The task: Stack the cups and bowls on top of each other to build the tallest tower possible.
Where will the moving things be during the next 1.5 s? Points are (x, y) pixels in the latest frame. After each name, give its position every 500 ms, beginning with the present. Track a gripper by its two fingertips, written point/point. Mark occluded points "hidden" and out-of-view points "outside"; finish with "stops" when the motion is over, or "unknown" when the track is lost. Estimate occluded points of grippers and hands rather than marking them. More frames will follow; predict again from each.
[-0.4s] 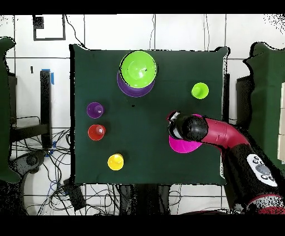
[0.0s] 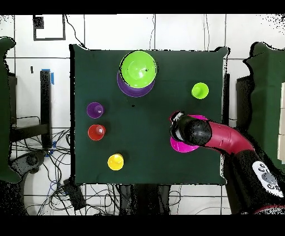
pink bowl: (190, 133) (195, 133) (194, 133) (184, 122)
gripper: (179, 119)/(179, 119) (186, 117)/(186, 117) (187, 114)/(187, 114) (174, 103)/(174, 103)

